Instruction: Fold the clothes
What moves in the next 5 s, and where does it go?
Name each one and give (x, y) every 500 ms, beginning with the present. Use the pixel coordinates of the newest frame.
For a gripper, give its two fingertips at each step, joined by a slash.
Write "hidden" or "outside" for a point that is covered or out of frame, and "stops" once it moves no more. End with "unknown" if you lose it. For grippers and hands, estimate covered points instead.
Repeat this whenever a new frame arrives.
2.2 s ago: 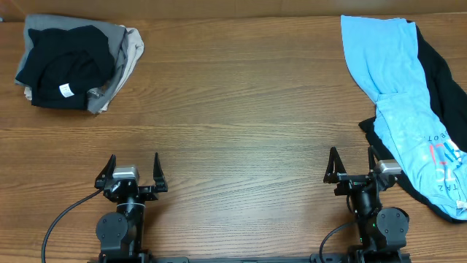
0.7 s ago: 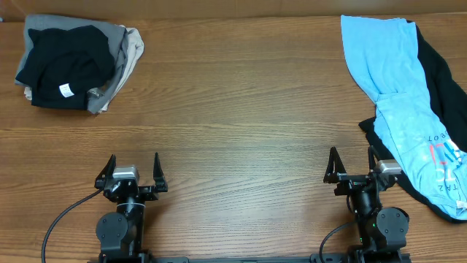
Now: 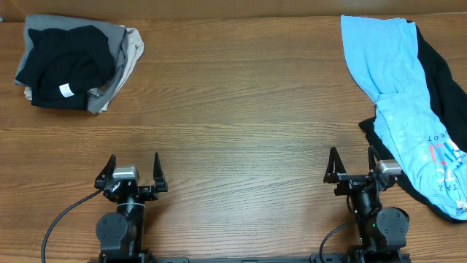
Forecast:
robot's left gripper: (115, 156)/(155, 154) (113, 150)/(155, 151) (112, 108)/(157, 116) (131, 48)/(169, 57) (154, 66)/(184, 73) (156, 62)/(185, 70) (155, 62)/(185, 70) (154, 62)/(184, 70) (155, 62)/(184, 70) (155, 58)/(182, 66) (142, 40)/(170, 45)
robot's right gripper: (333, 148)/(369, 147) (336, 147)/(374, 146) (355, 128)/(401, 128) (338, 68)/(380, 72) (330, 71)/(364, 78) (369, 83)/(395, 92) (373, 101)/(393, 108) (377, 104)/(392, 108) (380, 107)/(386, 109) (385, 109)/(385, 109) (392, 79)/(392, 79)

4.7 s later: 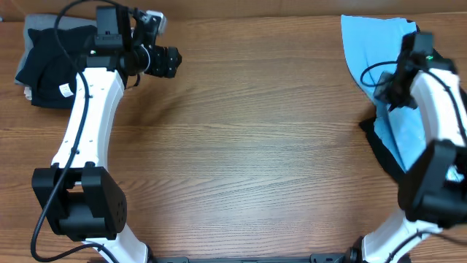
light blue T-shirt: (406, 107) (397, 100) (340, 102) (290, 105) (300, 102) (310, 99) (311, 99) (311, 99) (301, 81) (265, 65) (212, 120)
robot's left gripper: (153, 51)/(179, 57) (136, 36)/(164, 40) (106, 33)/(136, 35) (91, 41)/(122, 40) (146, 41)/(175, 47) (207, 47)/(233, 59) (218, 56)/(244, 63) (235, 68)/(241, 68) (183, 31)/(184, 31) outside outside
robot's right gripper: (390, 97)/(390, 97) (358, 76)/(358, 76) (224, 98)/(224, 98) (203, 146)/(203, 146) (374, 109)/(374, 109) (409, 117)/(409, 117) (413, 113)/(414, 113) (413, 113)/(413, 113) (424, 99)/(424, 99) outside outside

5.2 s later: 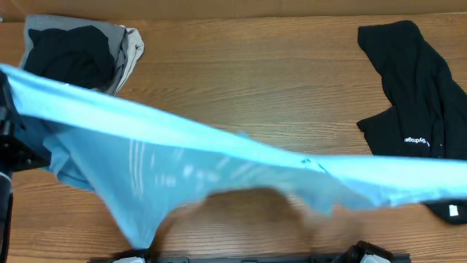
light blue T-shirt: (190, 161) (231, 155) (238, 118) (243, 112) (239, 122) (234, 132) (233, 134) stops
robot's left gripper: outside (49, 32)/(49, 32) (135, 25)/(135, 25) (164, 26)/(164, 26) (133, 58)/(133, 58) (134, 74)/(134, 74) (130, 82)/(155, 83) (100, 33)/(141, 35) (54, 37)/(112, 36) (73, 113)/(117, 101) (90, 149)/(111, 137)
robot's right gripper: outside outside (411, 43)/(411, 43) (389, 50)/(389, 50) (364, 74)/(364, 74) (354, 111)/(354, 111) (348, 116)/(359, 121) (380, 67)/(406, 74) (391, 124)/(425, 132) (305, 155)/(337, 162) (291, 172)/(310, 179)

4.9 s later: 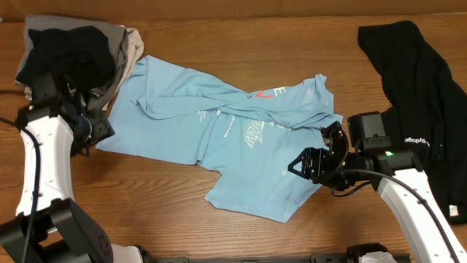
light blue T-shirt: (231, 134) (231, 134) (231, 134) (231, 134) (231, 135) (231, 134) (229, 128) (227, 122) (227, 117) (228, 112) (228, 111)
robot's left gripper: (87, 144)/(109, 132) (102, 155)/(117, 145) (108, 145)/(108, 145) (108, 145)/(108, 145) (109, 146)/(109, 146) (105, 139)/(105, 139) (96, 115)/(97, 115) (111, 93)/(111, 93) (108, 98)/(108, 98) (105, 87)/(105, 87) (100, 88)/(124, 78)
robot's right gripper: (290, 169)/(310, 176) (285, 180)/(306, 185) (280, 198)/(300, 203) (272, 216)/(291, 221) (281, 218)/(281, 218) (291, 224)/(292, 224) (312, 179)/(312, 179) (316, 121)/(316, 121) (333, 110)/(333, 110) (333, 100)/(333, 100) (314, 97)/(331, 103)

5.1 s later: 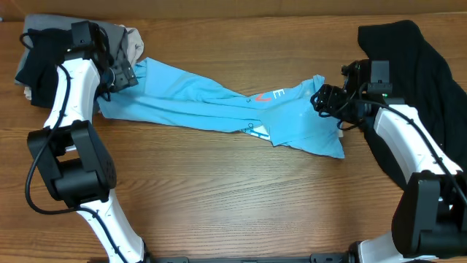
light blue T-shirt: (228, 111) (228, 111) (233, 112) (241, 116) (237, 121) (229, 121) (229, 121) (230, 121) (233, 122) (242, 120) (250, 119)
robot's left gripper: (99, 94)/(130, 82) (102, 104)/(135, 100) (134, 102)/(159, 103) (151, 130)/(152, 130) (136, 139)/(158, 136) (119, 114)/(152, 109) (116, 120)/(147, 114) (141, 119)/(142, 119) (128, 105)/(129, 105) (186, 100)/(186, 100) (218, 98)/(222, 99)
robot's right gripper: (312, 100)/(333, 107) (313, 108)/(337, 115) (315, 106)/(338, 112) (317, 113)/(338, 120) (317, 114)/(339, 121) (317, 114)/(339, 121) (317, 115)/(339, 121) (319, 116)/(336, 121) (324, 116)/(332, 119) stops

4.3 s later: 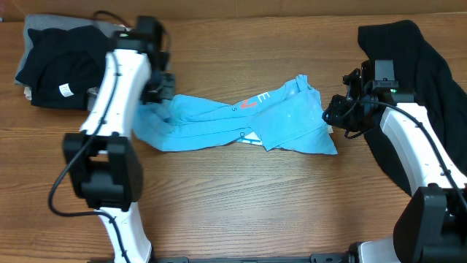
light blue T-shirt: (239, 120) (247, 120) (254, 119) (258, 119) (258, 119) (258, 120) (277, 122) (276, 118) (252, 117) (235, 122) (235, 122)
robot's left gripper: (159, 99)/(159, 99) (212, 100)/(212, 100) (215, 95)/(242, 102) (193, 78)/(228, 86) (166, 67)/(202, 72) (163, 68)/(200, 73) (148, 68)/(185, 70) (137, 68)/(174, 68) (133, 65)/(171, 66) (124, 65)/(161, 64) (124, 64)/(161, 62)
robot's right gripper: (324, 116)/(333, 119) (323, 116)/(333, 119) (322, 114)/(334, 117) (315, 108)/(333, 113) (309, 115)/(332, 121) (315, 120)/(315, 120) (338, 121)/(338, 121) (330, 109)/(331, 109) (224, 109)/(228, 108) (211, 117)/(241, 109) (246, 108)/(265, 106)

